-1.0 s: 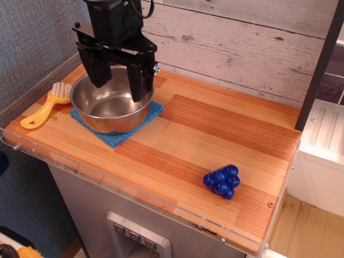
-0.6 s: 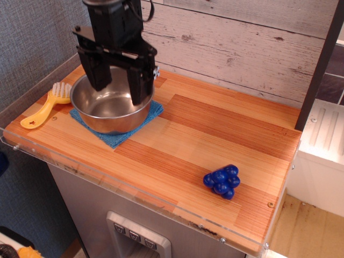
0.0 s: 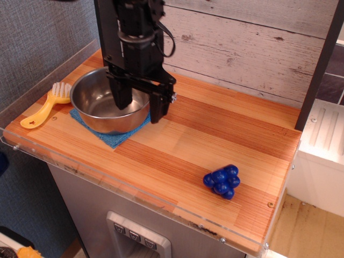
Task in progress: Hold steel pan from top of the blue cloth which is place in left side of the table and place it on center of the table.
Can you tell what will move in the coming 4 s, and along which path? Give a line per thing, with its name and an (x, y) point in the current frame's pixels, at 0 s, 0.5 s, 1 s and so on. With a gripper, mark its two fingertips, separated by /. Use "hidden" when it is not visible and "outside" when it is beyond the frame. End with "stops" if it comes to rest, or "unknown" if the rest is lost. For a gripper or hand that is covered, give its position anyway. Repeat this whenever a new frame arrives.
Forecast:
steel pan: (112, 100) (112, 100) (112, 100) (110, 86) (141, 73) (210, 97) (214, 109) stops
black robot gripper: (124, 107)/(156, 121) (135, 110)/(158, 122) (139, 113)/(147, 119) (134, 88)/(142, 94) (164, 68)/(173, 74) (233, 96)/(241, 102) (236, 118)/(243, 124) (241, 98)/(261, 112) (176, 28)/(218, 46)

